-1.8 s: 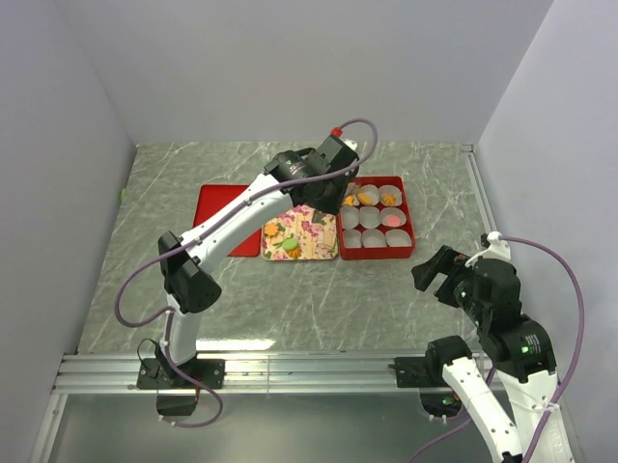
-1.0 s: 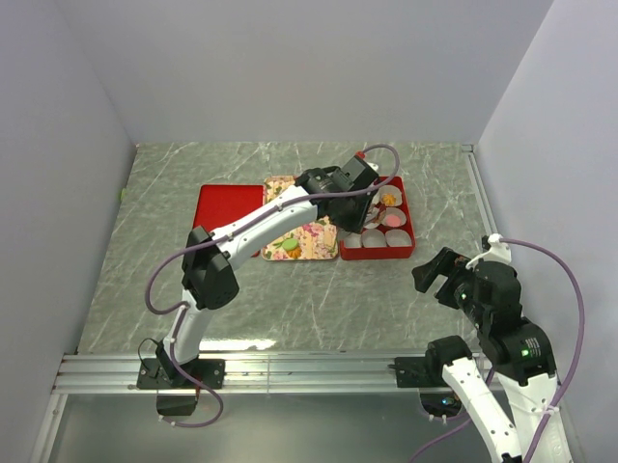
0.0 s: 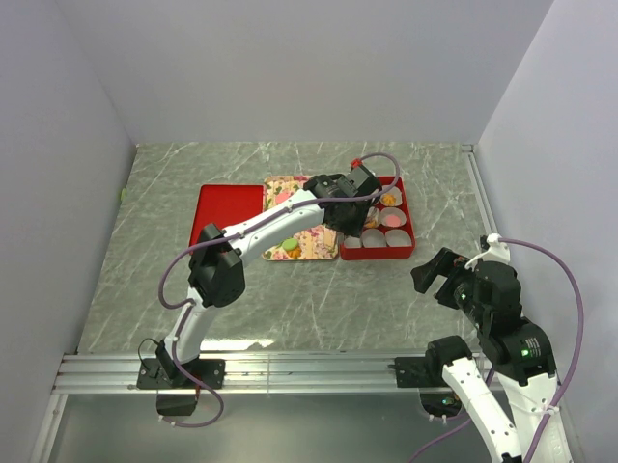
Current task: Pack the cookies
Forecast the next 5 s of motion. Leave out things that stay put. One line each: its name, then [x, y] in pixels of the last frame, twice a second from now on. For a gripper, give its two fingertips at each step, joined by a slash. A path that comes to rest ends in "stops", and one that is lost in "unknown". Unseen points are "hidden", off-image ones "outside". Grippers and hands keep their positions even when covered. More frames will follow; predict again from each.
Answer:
metal tongs: [354, 225] [355, 211] [280, 202] [280, 211] [285, 198] [285, 202] [284, 205] [281, 202] [279, 200] [280, 193] [309, 201]
round pink cookie: [283, 198] hidden hidden hidden hidden hidden hidden hidden hidden hidden [337, 193]
robot's left gripper: [343, 231]/[355, 235] [343, 216]/[359, 220] [268, 212]/[286, 212] [262, 227]/[279, 228] [269, 212]/[285, 213] [270, 213]/[285, 214] [271, 220]/[285, 221] [268, 216]/[282, 216] [269, 214]/[283, 214] [270, 211]/[281, 211] [292, 202]/[302, 203]

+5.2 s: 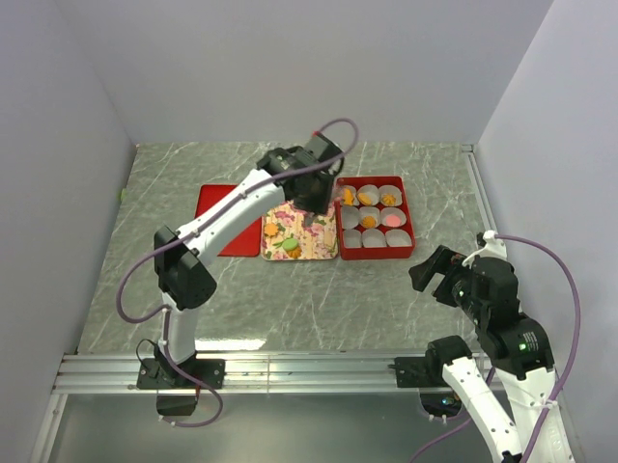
metal tongs: [322, 207] [337, 220] [338, 223] [338, 221] [330, 221] [298, 234] [280, 243] [281, 246] [282, 249] [290, 243] [321, 216]
round pink cookie: [337, 193] [351, 207] [352, 215] stops
robot's left gripper: [313, 211]/[323, 213] [327, 223]/[337, 226] [329, 224]/[340, 228] [327, 222]/[340, 226] [326, 219]/[340, 223] [288, 231]/[303, 235] [263, 258]/[280, 261] [268, 258]/[285, 260] [270, 259]/[287, 261] [274, 261]/[286, 263] [315, 223]/[326, 224]

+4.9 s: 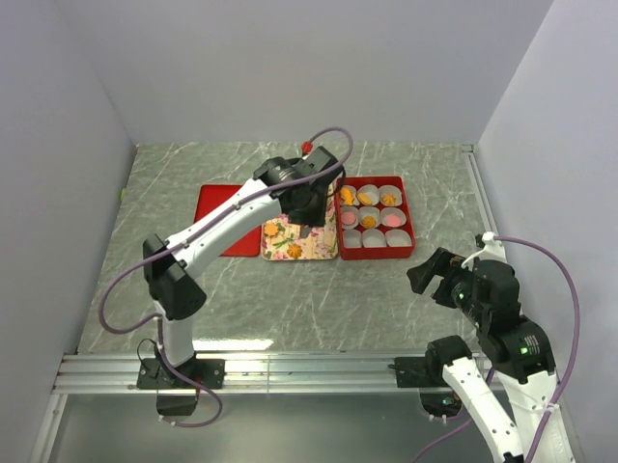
metal tongs: [316, 212] [341, 231] [345, 239] [344, 240] [339, 227] [283, 222] [269, 228] [269, 232] [269, 239] [280, 240] [327, 235]
round green cookie: hidden [358, 226] [356, 233] stops
robot's left gripper: [306, 224]/[317, 226] [334, 242]/[345, 244] [333, 246]/[344, 249] [329, 244]/[344, 249] [326, 237]/[341, 242] [255, 225]/[272, 226] [257, 244]/[273, 245] [259, 246]/[275, 246] [258, 253]/[273, 253] [266, 248]/[278, 249] [309, 223]/[320, 224]

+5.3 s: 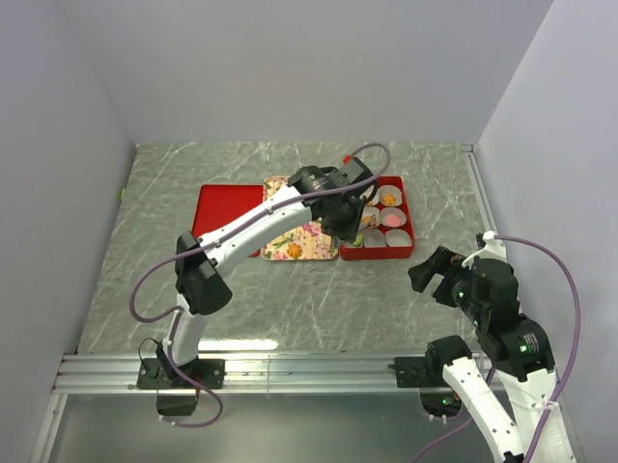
metal tongs: [354, 231] [358, 238] [359, 239] [359, 239] [354, 234] [312, 244] [274, 254] [281, 252] [292, 242] [297, 240] [297, 244]
orange flower-shaped cookie: [369, 223] [373, 231] [374, 234] [372, 239] stops
orange swirl cookie: [295, 251] [295, 251] [295, 251] [295, 251] [295, 251] [295, 251] [296, 250] [301, 245] [305, 243] hidden hidden
robot's left gripper: [341, 237]/[351, 240] [348, 242]/[358, 244] [349, 241]/[360, 244] [347, 241]/[361, 244] [342, 239]/[356, 242] [291, 240]/[306, 242] [256, 271]/[272, 272] [262, 268]/[279, 271] [279, 249]/[296, 251] [284, 252]/[300, 255] [285, 260]/[296, 263]

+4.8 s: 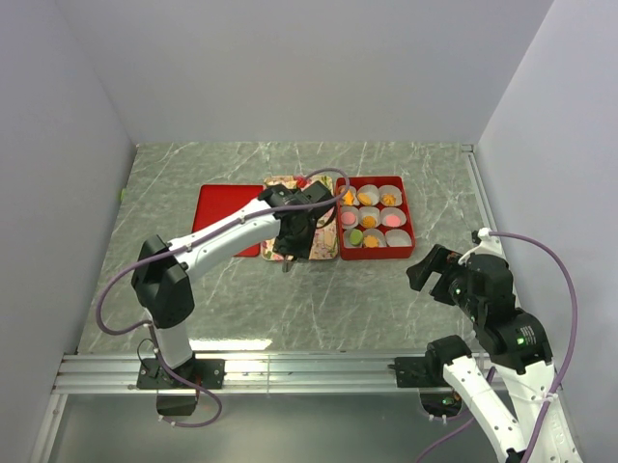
metal tongs: [297, 245] [299, 240] [314, 219] [312, 247] [315, 252] [315, 251] [323, 227] [350, 216] [380, 230] [380, 238] [328, 223]
orange swirl cookie: hidden hidden [316, 251] hidden hidden hidden hidden [367, 200] [402, 219] [401, 231] [397, 239]
robot's left gripper: [286, 256]/[299, 259] [290, 250]/[300, 252] [304, 229]/[316, 231] [300, 260]/[314, 265] [300, 262]/[314, 268] [300, 264]/[310, 269] [304, 238]/[317, 242] [337, 221]/[350, 224] [366, 236]/[377, 239] [363, 247]/[376, 251] [359, 235]/[374, 239]

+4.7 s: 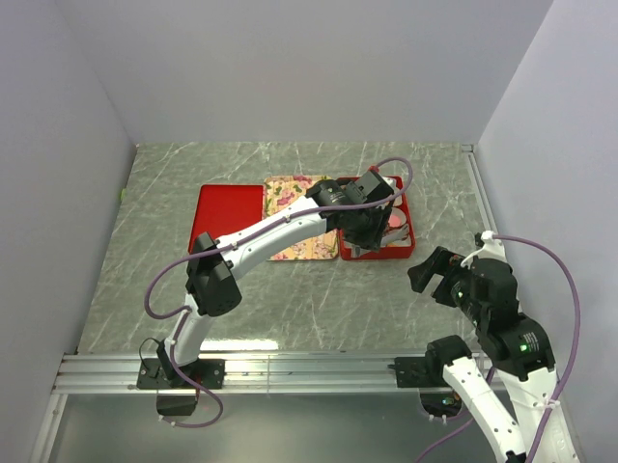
metal tongs: [380, 242] [284, 207] [218, 228] [199, 260] [201, 268] [195, 273] [181, 277] stops
red square lid: [227, 220] [227, 220] [227, 220] [227, 220] [227, 220] [227, 220] [227, 220] [225, 219] [217, 212] [208, 183] [228, 168]
robot's left gripper: [364, 245]/[378, 250] [309, 213]/[326, 214] [182, 216]/[206, 207] [152, 223]/[172, 212] [211, 230]/[227, 224] [212, 246]/[227, 241] [172, 249]/[186, 241] [183, 246]/[192, 241] [188, 242]/[188, 242] [176, 209]/[176, 209] [178, 187]/[178, 187]
robot's right gripper: [411, 270]/[442, 281] [410, 270]/[442, 281] [409, 271]/[440, 281] [409, 271]/[440, 281] [408, 270]/[440, 281] [408, 270]/[440, 281] [408, 270]/[440, 281] [408, 270]/[439, 281] [408, 270]/[440, 281] [401, 255]/[432, 265] [368, 202]/[392, 219]

